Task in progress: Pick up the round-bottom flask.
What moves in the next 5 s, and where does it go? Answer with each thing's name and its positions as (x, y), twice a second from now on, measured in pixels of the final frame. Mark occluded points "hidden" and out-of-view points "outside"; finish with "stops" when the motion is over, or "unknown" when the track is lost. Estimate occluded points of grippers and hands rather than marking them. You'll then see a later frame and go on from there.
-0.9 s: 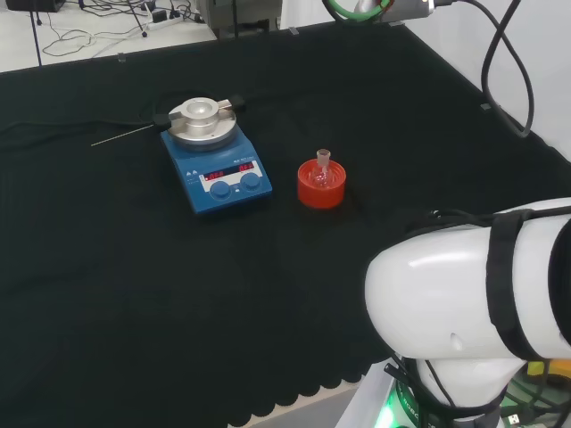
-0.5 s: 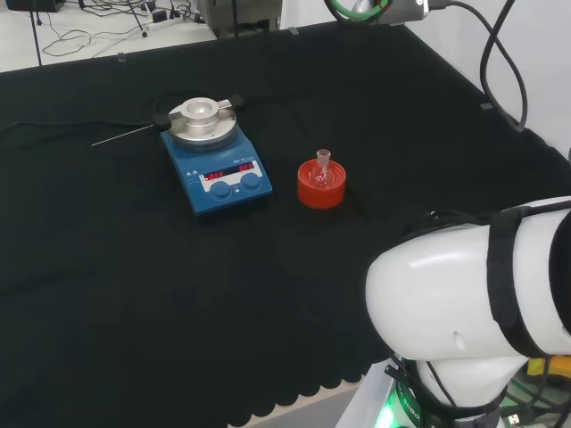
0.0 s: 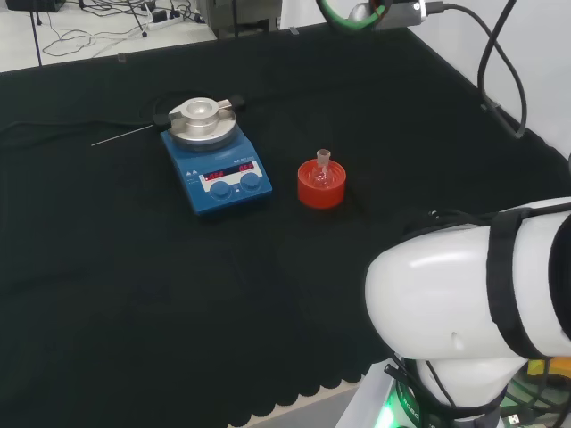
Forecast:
robot's hand: outside outside (326, 23) (334, 62) (335, 103) (330, 126) (334, 132) (324, 152) (325, 155) stops

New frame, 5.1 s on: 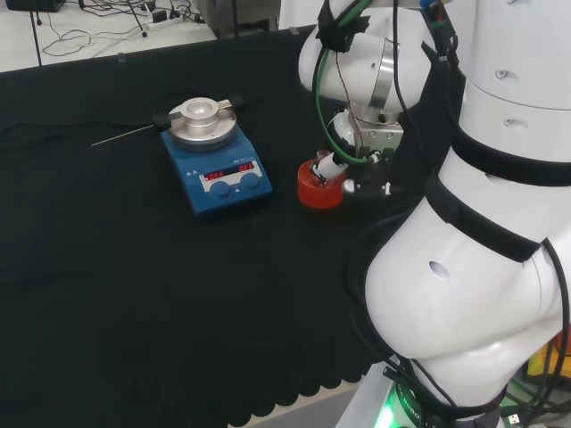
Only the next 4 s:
clear glass round-bottom flask: (322, 171) (322, 171) (322, 171) (322, 171) (322, 171) (320, 171) (320, 170) (322, 165) (326, 155)
robot's hand: (323, 157) (322, 158) (324, 157) (327, 157) (326, 157) (321, 158) (322, 159) (326, 157) (328, 147)

